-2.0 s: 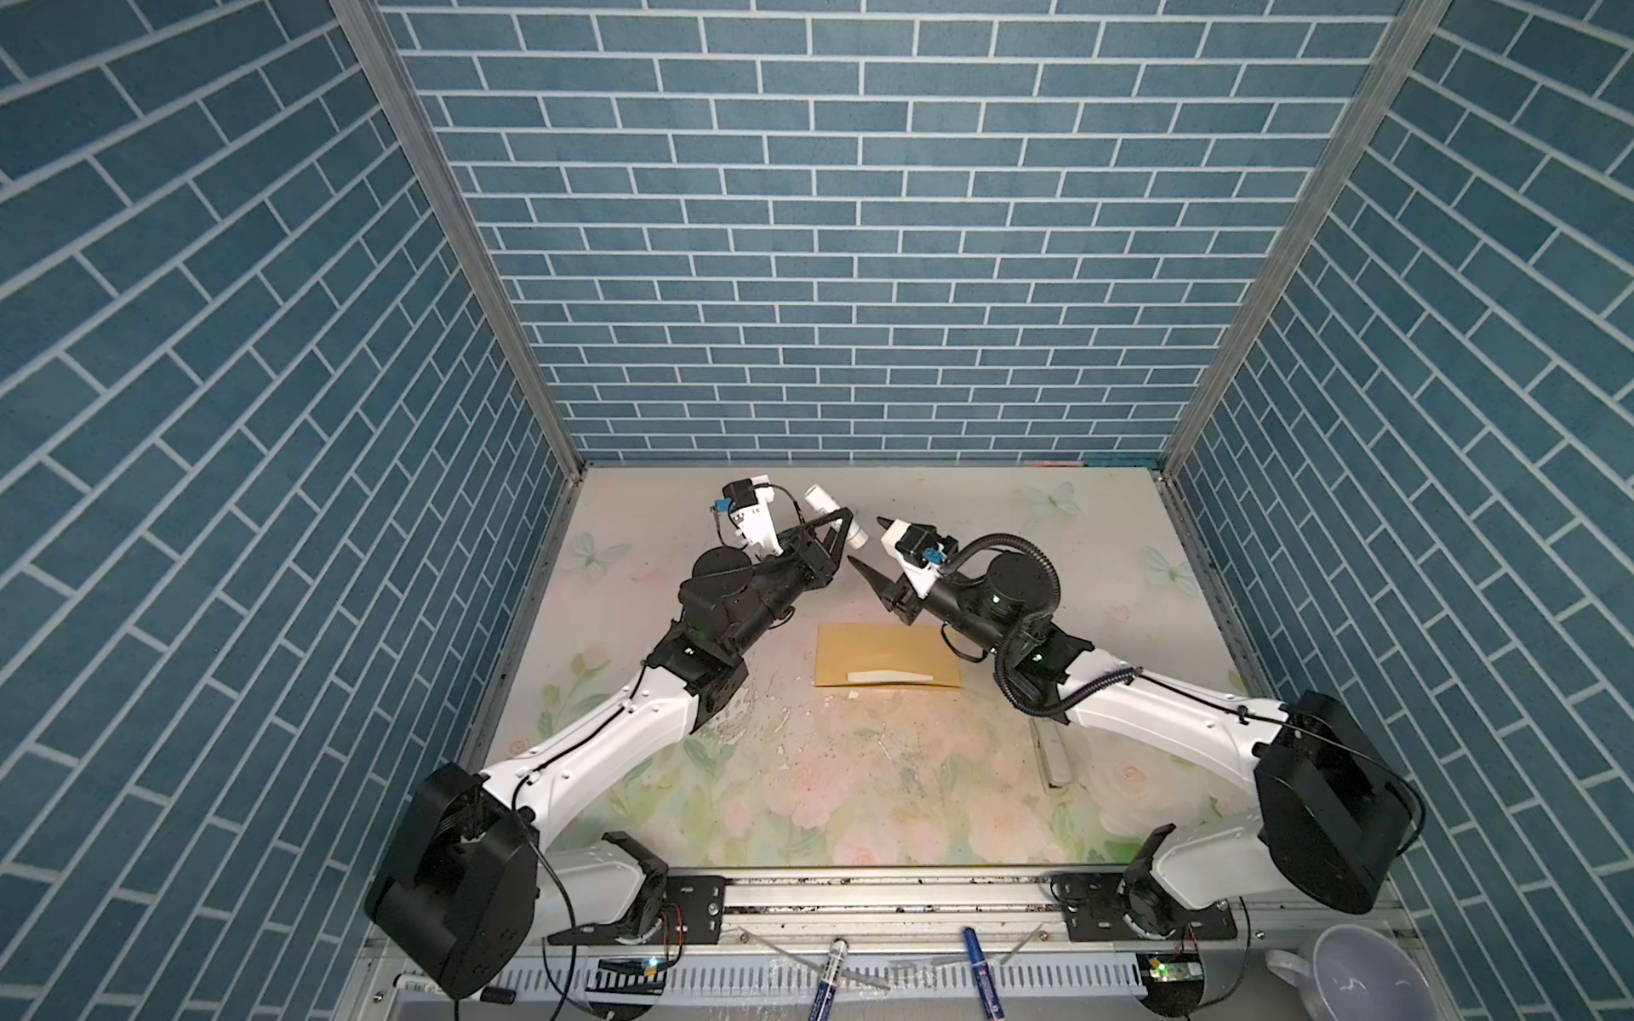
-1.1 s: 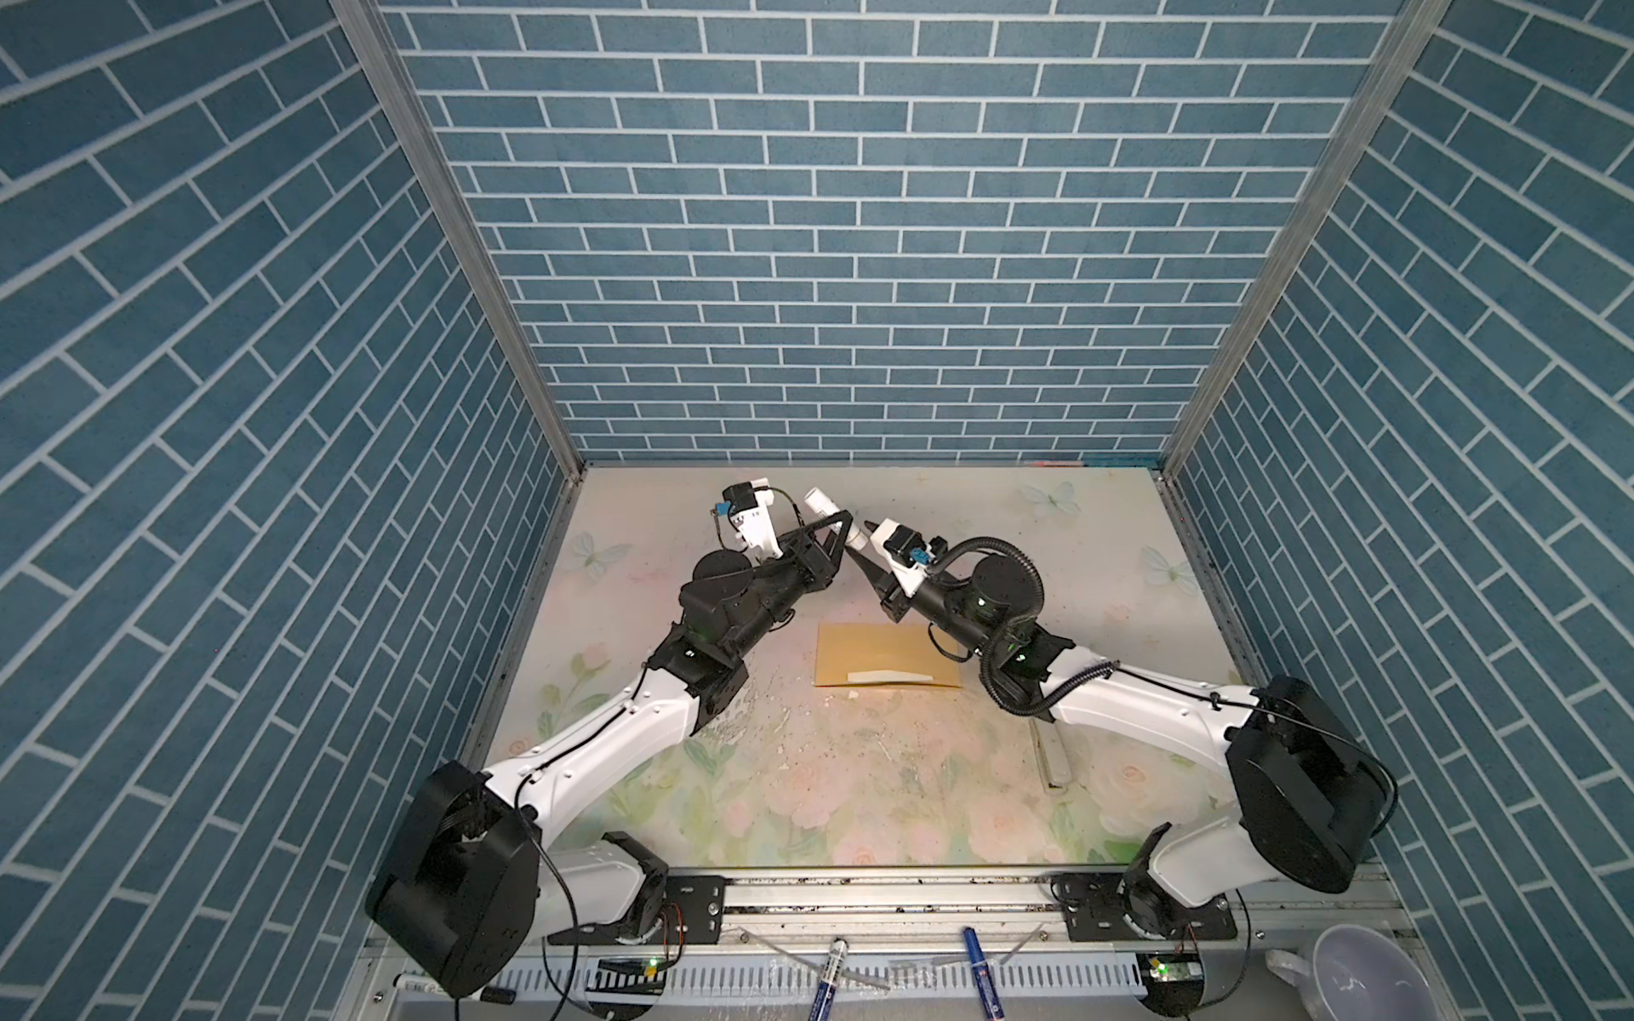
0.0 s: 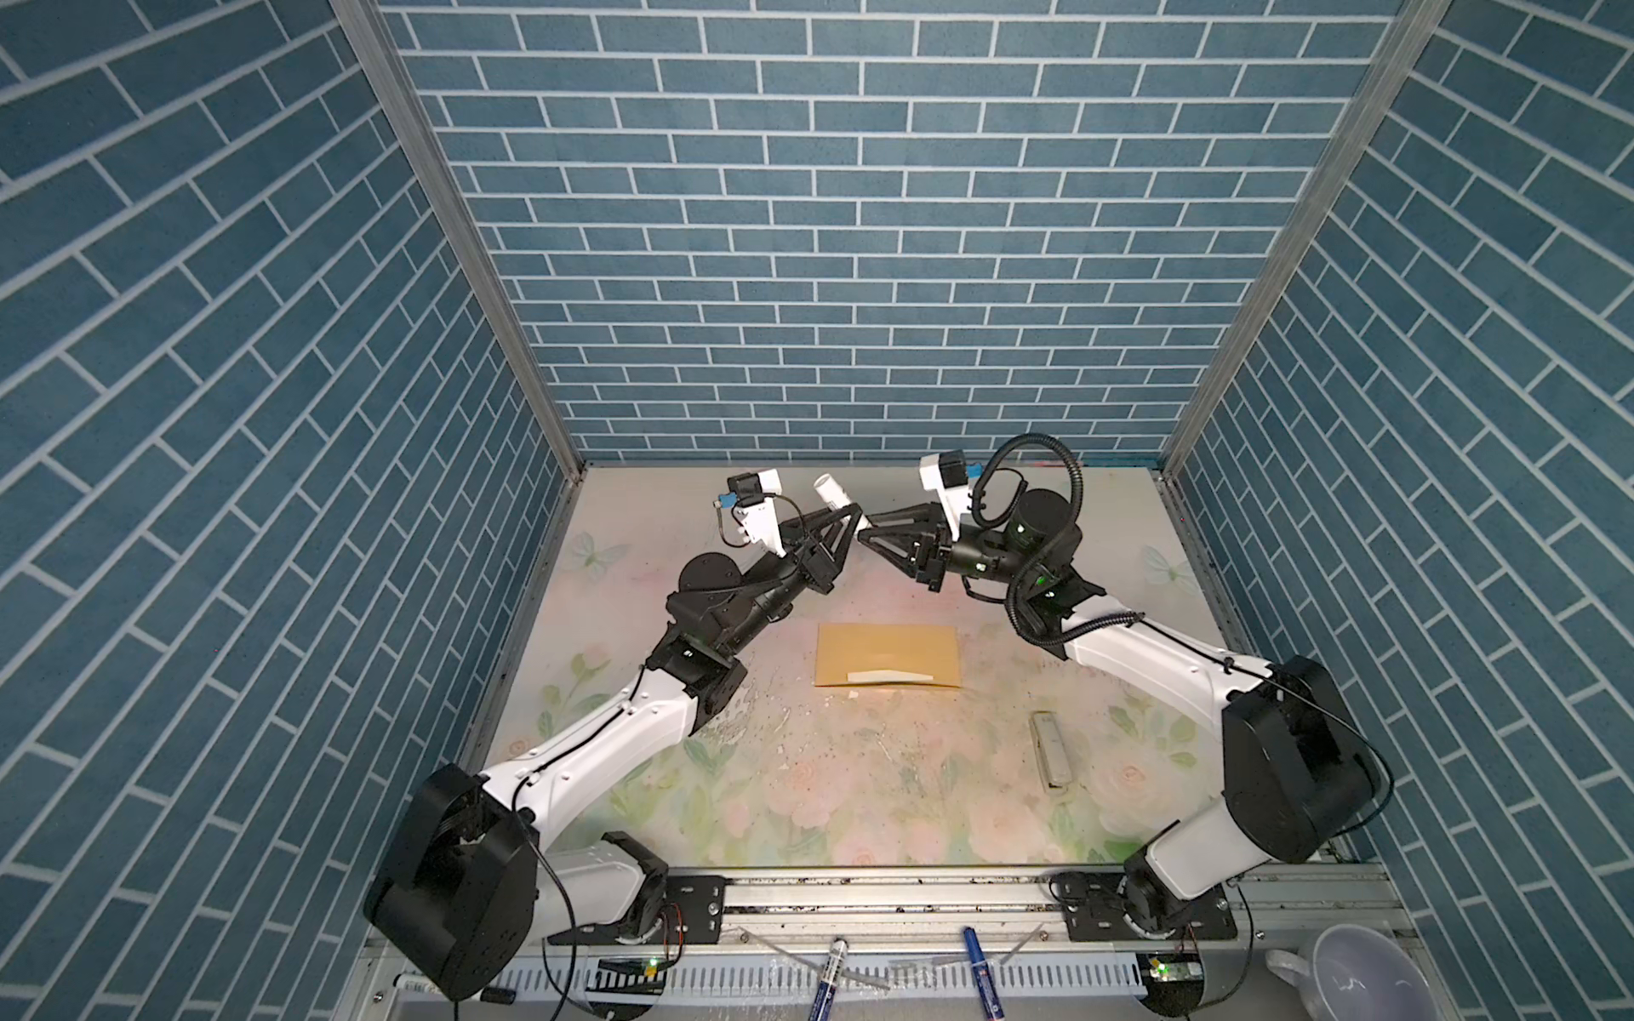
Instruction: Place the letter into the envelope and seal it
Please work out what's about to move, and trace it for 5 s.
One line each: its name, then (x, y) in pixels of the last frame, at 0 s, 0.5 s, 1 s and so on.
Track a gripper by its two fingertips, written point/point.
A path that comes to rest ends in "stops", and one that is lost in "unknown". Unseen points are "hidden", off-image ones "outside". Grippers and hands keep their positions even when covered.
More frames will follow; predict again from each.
robot's right gripper: (861, 531)/(864, 522) (867, 527)/(872, 507) (849, 549)/(881, 507) (843, 537)/(864, 513) (843, 533)/(856, 519) (847, 526)/(857, 512) (863, 518)/(861, 512) (883, 504)/(896, 478) (855, 541)/(885, 504) (855, 535)/(875, 511) (857, 530)/(868, 516)

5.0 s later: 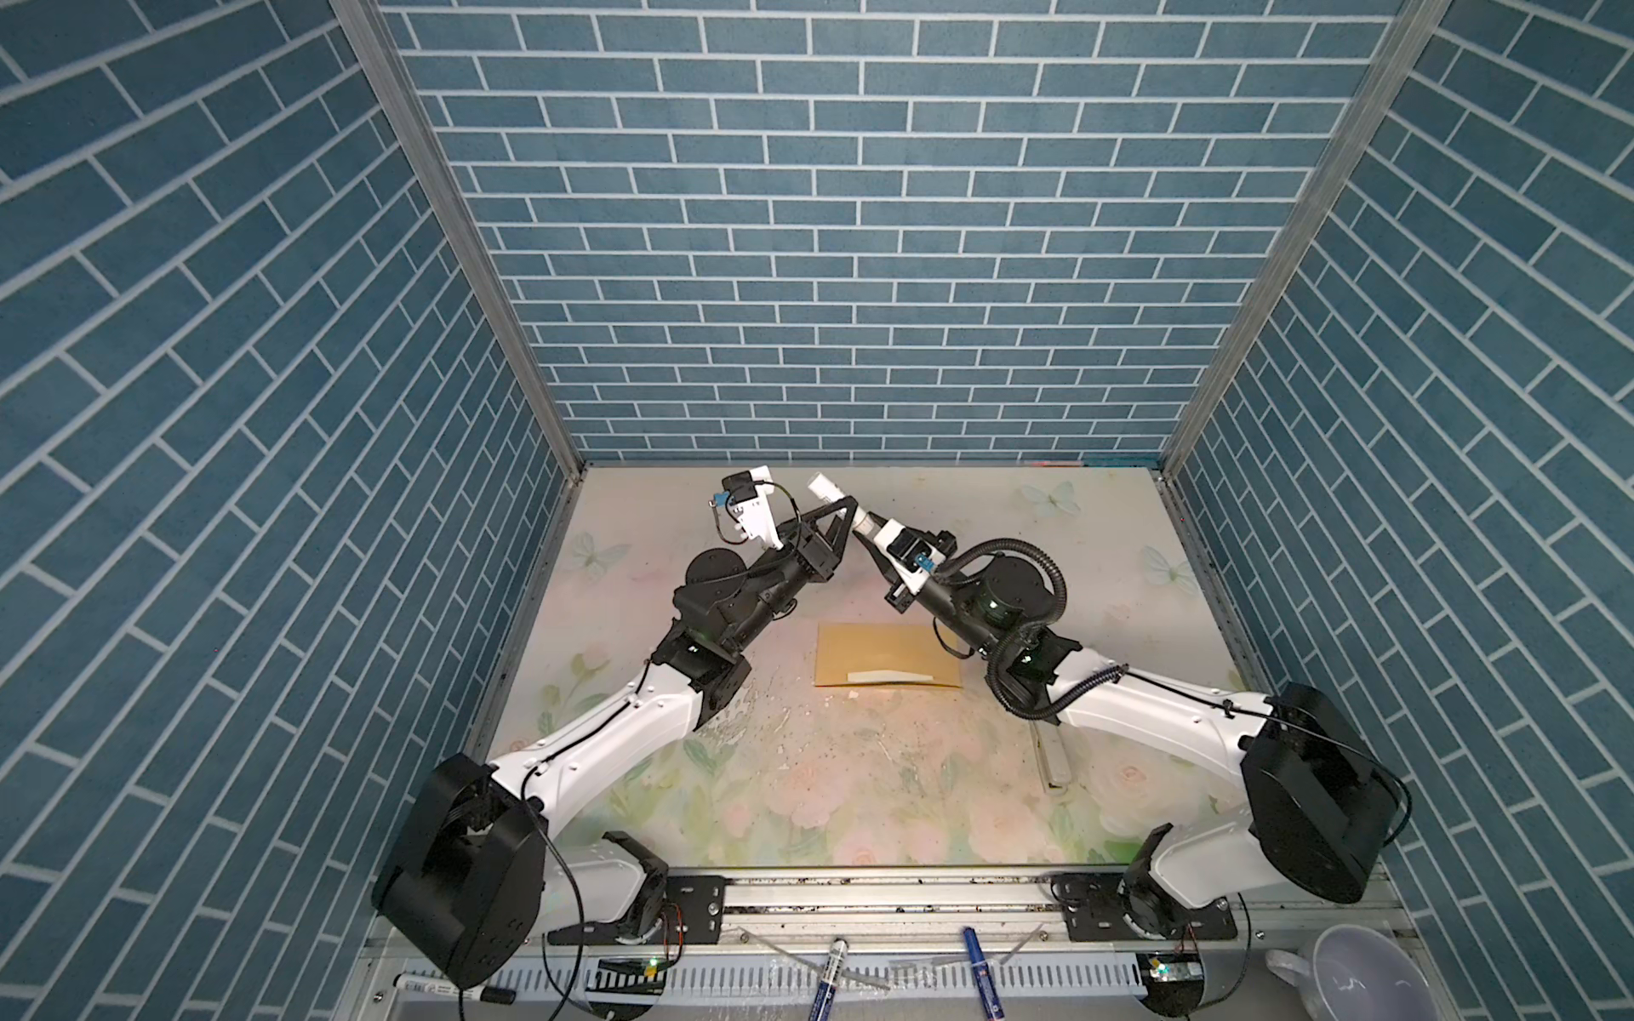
robot's right gripper: (857, 530)/(868, 516) (868, 507)/(871, 497) (875, 497)/(874, 490) (872, 536)/(909, 488) (860, 538)/(884, 507) (858, 532)/(876, 510) (858, 526)/(870, 513) (873, 514)/(877, 504) (877, 516)/(877, 509) (869, 543)/(902, 493) (864, 528)/(888, 501)

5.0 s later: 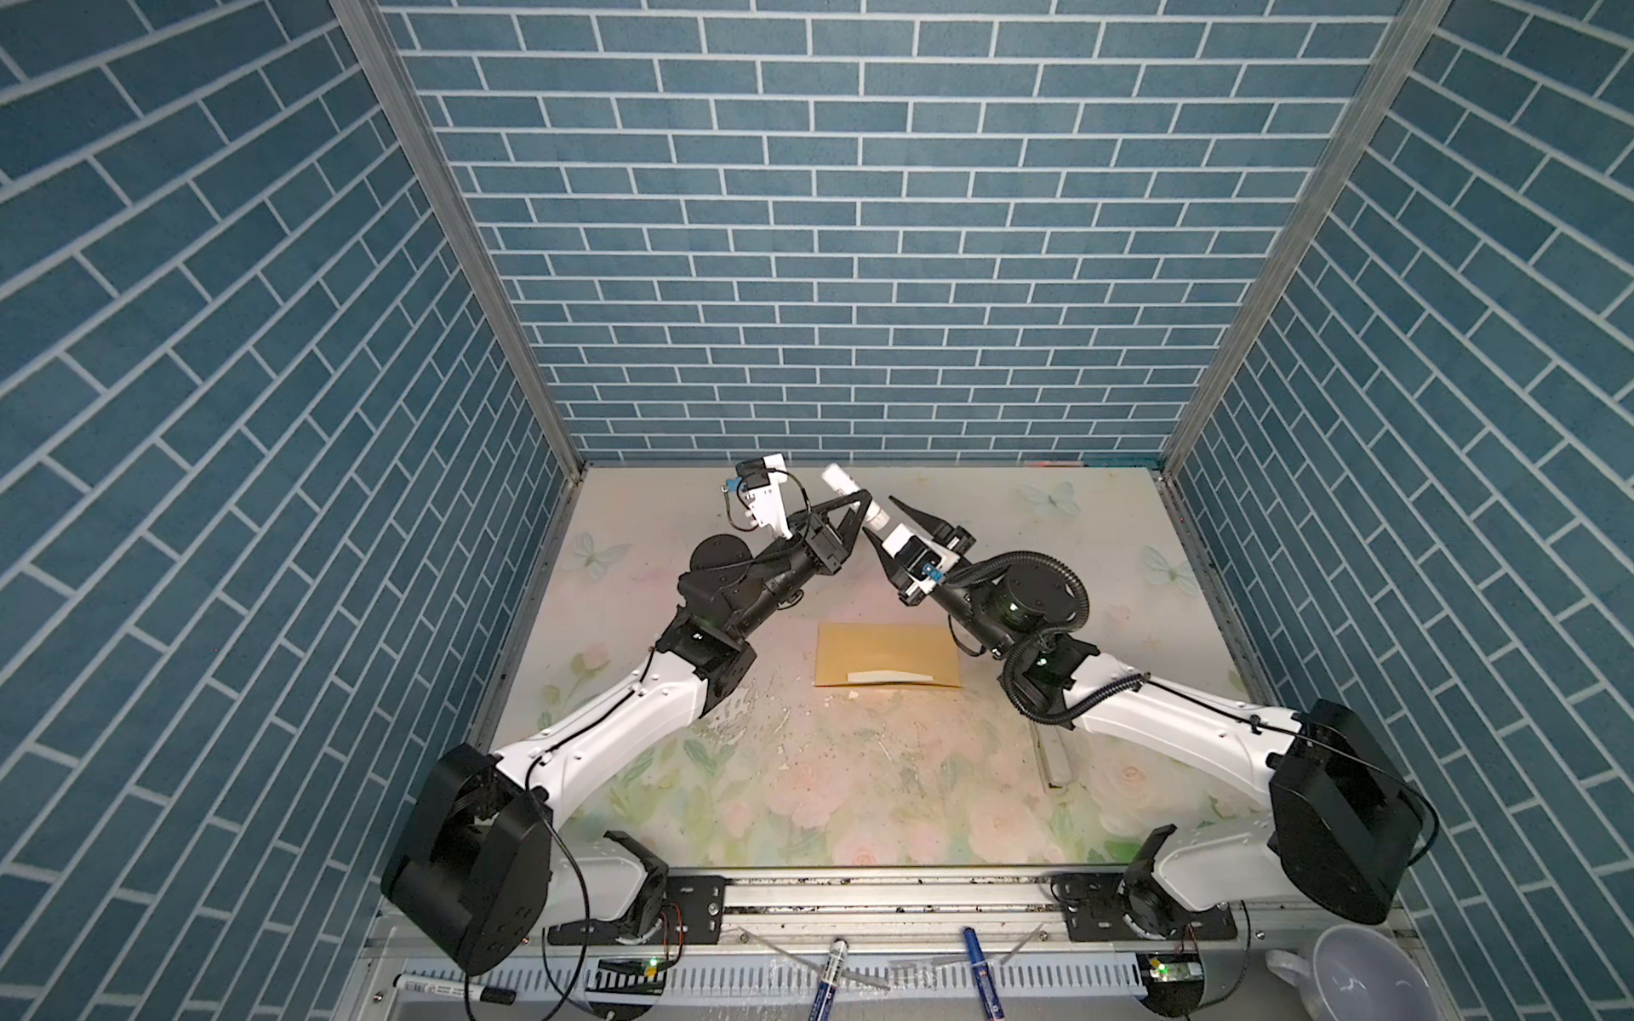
robot's right gripper: (864, 528)/(888, 501) (866, 524)/(880, 508) (866, 523)/(879, 509) (873, 519)/(883, 507) (876, 508)/(877, 501) (873, 501)/(872, 496) (873, 501)/(872, 497) (927, 492)/(944, 465) (880, 538)/(910, 497) (865, 541)/(888, 511) (864, 522)/(883, 501)

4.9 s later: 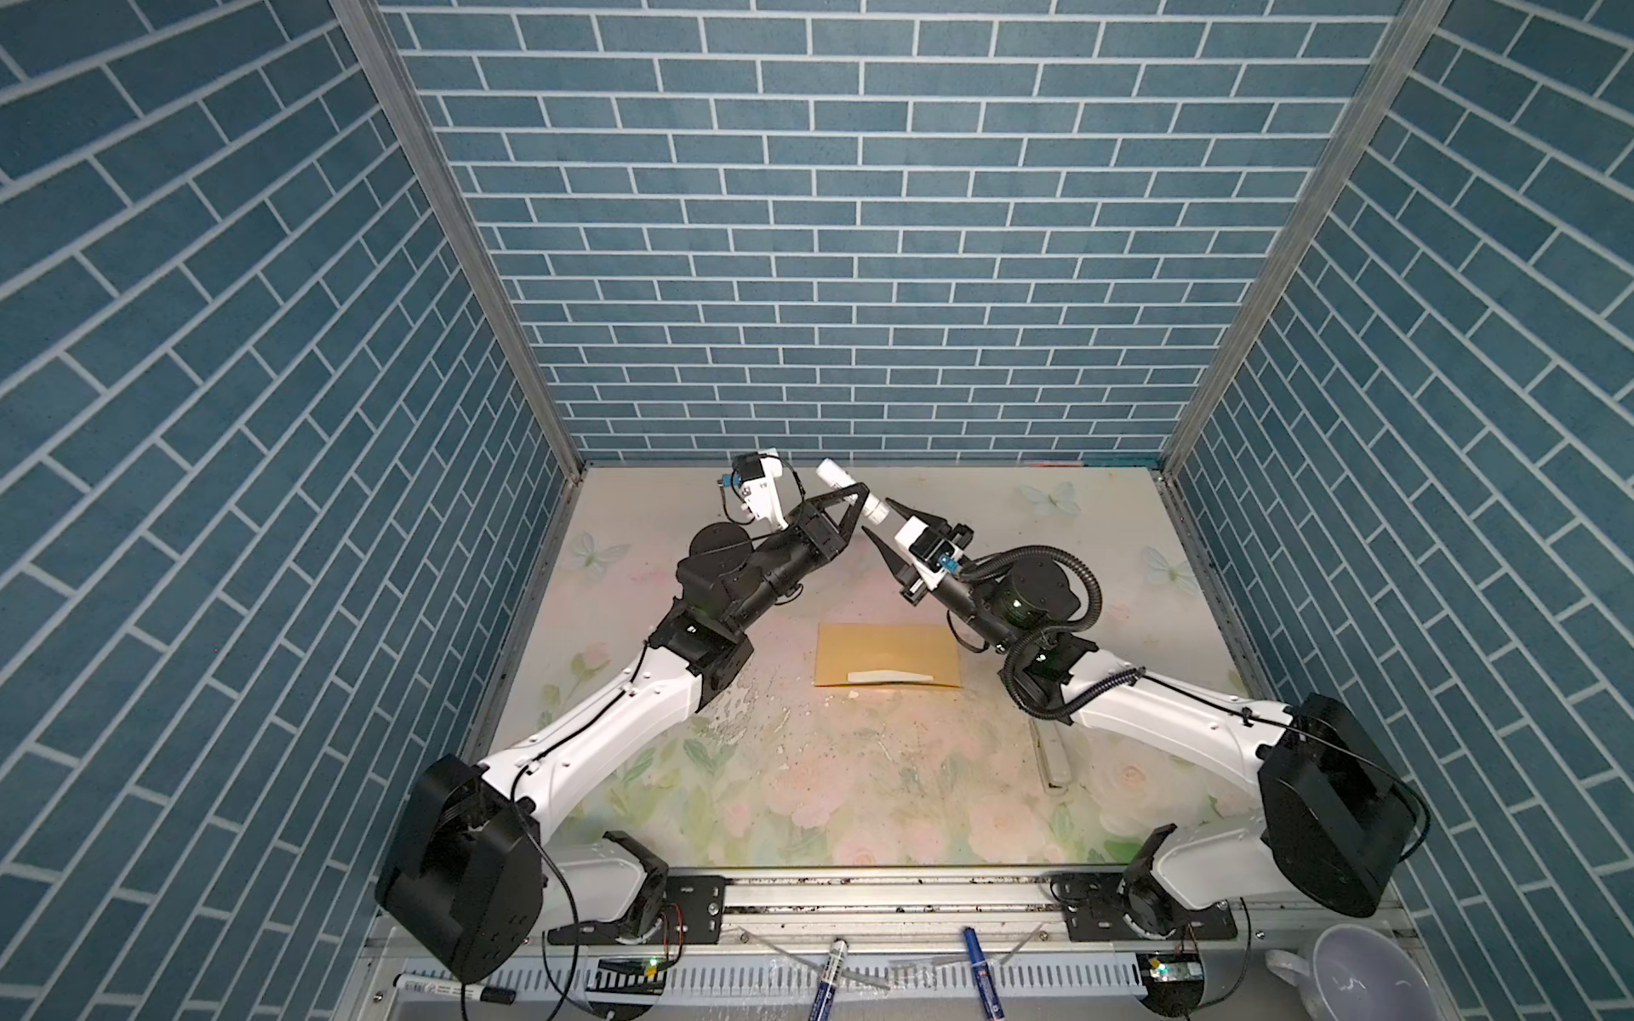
white glue stick: (853, 493) (851, 491) (849, 484) (851, 481) (856, 484) (861, 487) (862, 485) (861, 481) (877, 475) (899, 470) (921, 517)
robot's left gripper: (858, 493)/(865, 488) (858, 492)/(864, 487) (855, 487)/(862, 483) (854, 479)/(861, 476) (853, 484)/(858, 478) (868, 491)/(868, 481) (870, 489)/(869, 479) (869, 485)/(868, 475) (856, 497)/(863, 477) (794, 482)/(848, 497) (821, 513)/(874, 559)
robot's right gripper: (863, 528)/(884, 503) (866, 517)/(879, 502) (867, 508)/(879, 495) (871, 496)/(877, 488) (896, 497)/(920, 469) (876, 509)/(906, 474) (872, 507)/(895, 482) (871, 497)/(884, 484) (876, 492)/(889, 480) (907, 484)/(921, 473) (929, 521)/(942, 512)

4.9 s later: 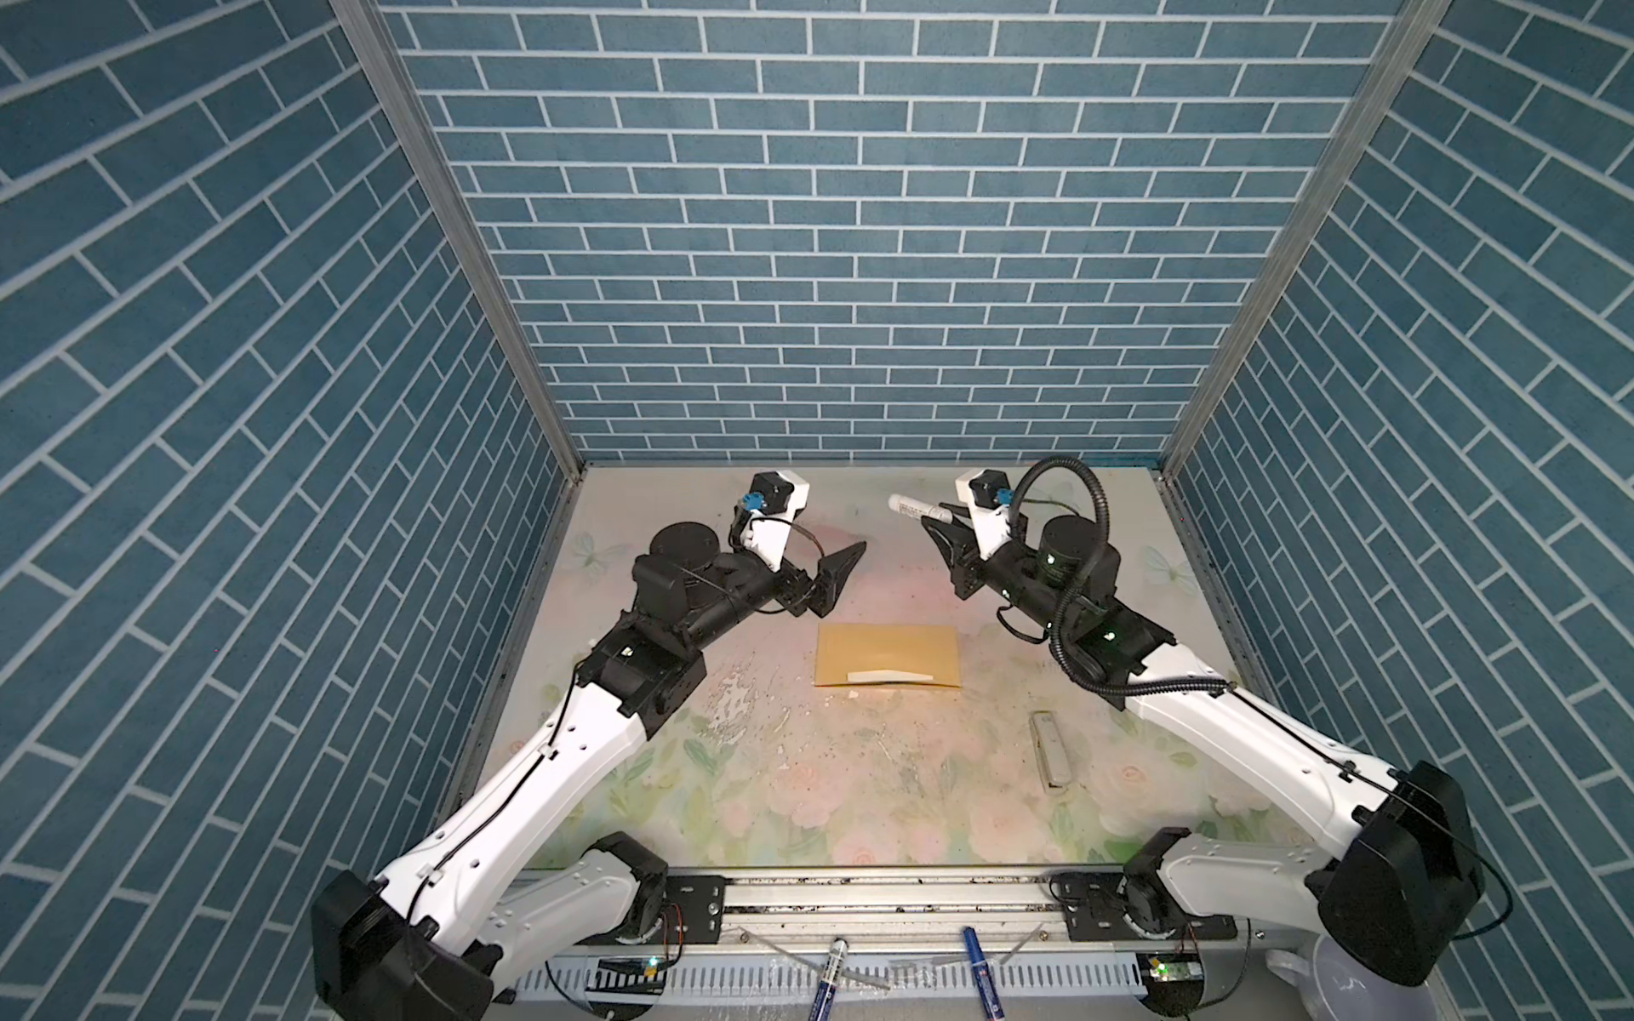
white glue stick: (922, 510) (920, 542) (914, 559) (909, 572) (904, 573) (901, 568) (901, 564) (904, 564) (905, 564) (929, 574) (985, 597)
robot's left gripper: (809, 504)/(864, 546) (861, 540)/(903, 605) (881, 560)/(908, 614) (891, 572)/(908, 610) (897, 584)/(904, 603) (899, 580)/(909, 598) (897, 562)/(909, 578) (901, 566)/(912, 582) (900, 567)/(911, 584) (874, 578)/(903, 625) (874, 636)/(896, 691)
robot's right gripper: (926, 518)/(939, 509) (933, 545)/(945, 537) (915, 573)/(924, 565) (906, 583)/(913, 575) (904, 590)/(911, 581) (907, 580)/(935, 550) (907, 565)/(941, 534) (887, 574)/(910, 551) (884, 569)/(892, 560) (920, 559)/(932, 553) (974, 585)/(989, 579)

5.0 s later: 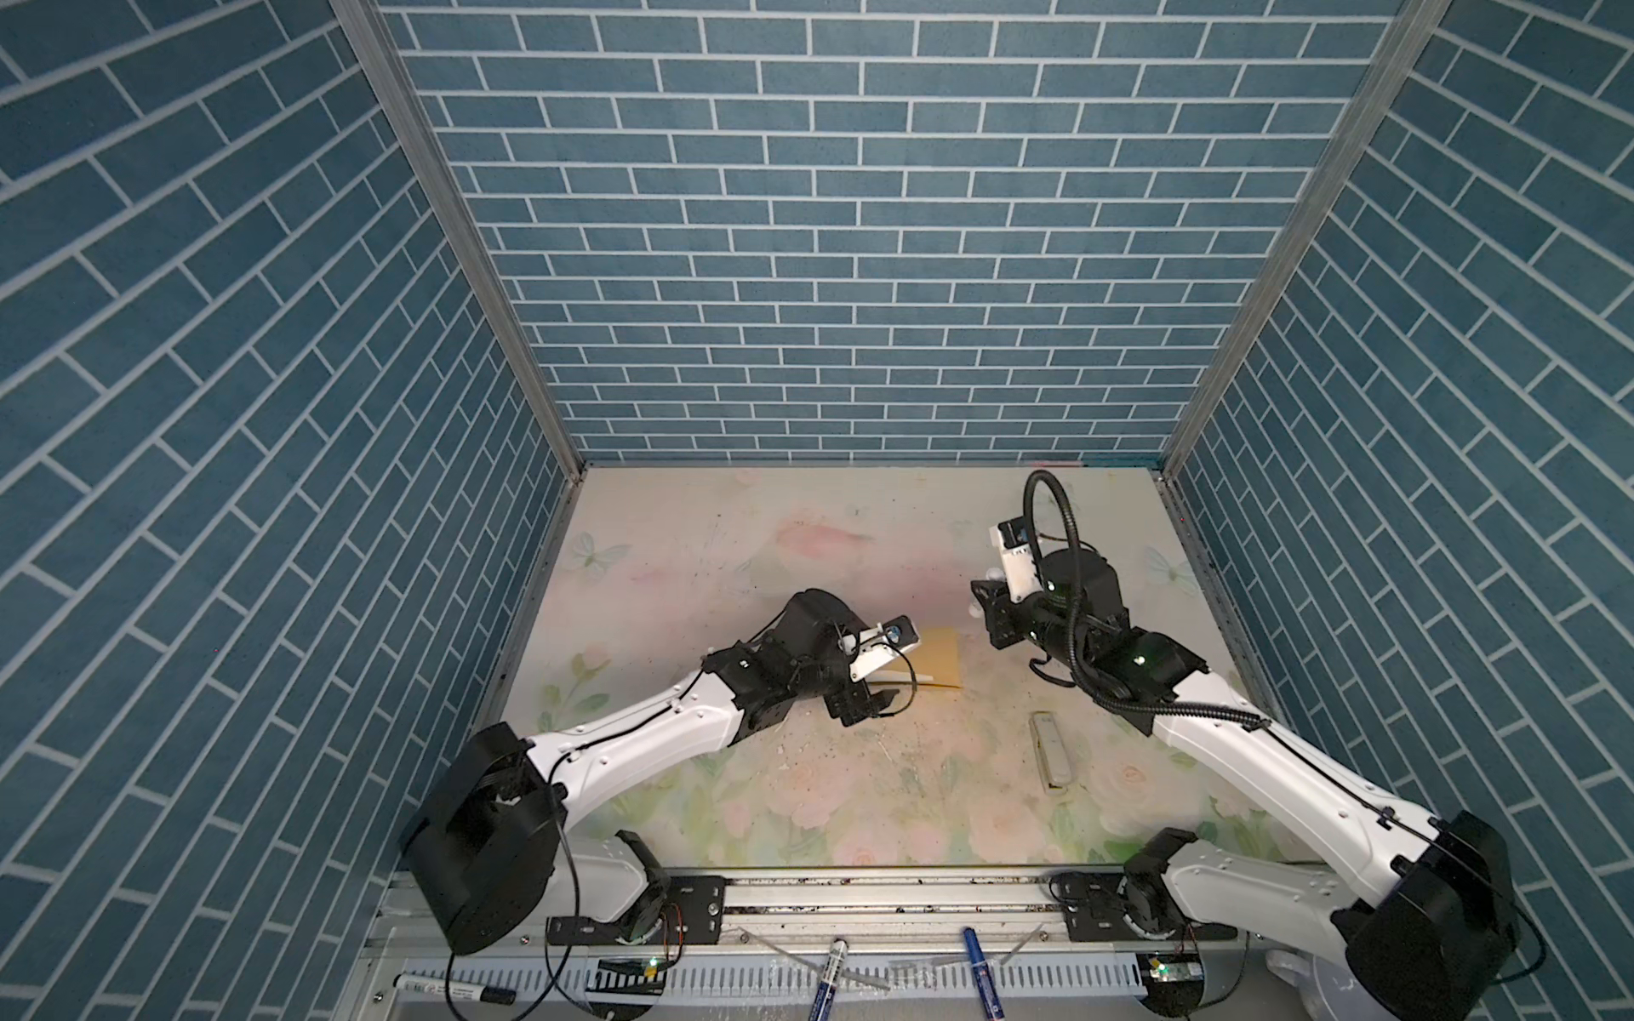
white glue stick: (985, 597) (1003, 605) (996, 610) (991, 605) (993, 596) (975, 587) (903, 593) (870, 607) (857, 617) (852, 624) (848, 628)
brown paper envelope: (888, 656) (888, 656) (883, 656) (863, 633) stops
robot's left gripper: (875, 636)/(896, 691) (897, 658)/(909, 696) (892, 677)/(896, 689) (885, 644)/(886, 645) (884, 650)/(886, 652) (868, 633)/(891, 653) (822, 617)/(828, 617) (828, 635)/(828, 635) (826, 652)/(826, 652) stops
robot's right gripper: (974, 585)/(989, 579) (994, 593)/(1010, 589) (989, 598)/(1005, 593) (984, 592)/(1000, 588) (991, 585)/(1006, 582) (968, 575)/(981, 573) (892, 580)/(904, 574) (857, 604)/(868, 595) (842, 614)/(853, 605) (836, 624)/(847, 614) (834, 630)/(844, 619)

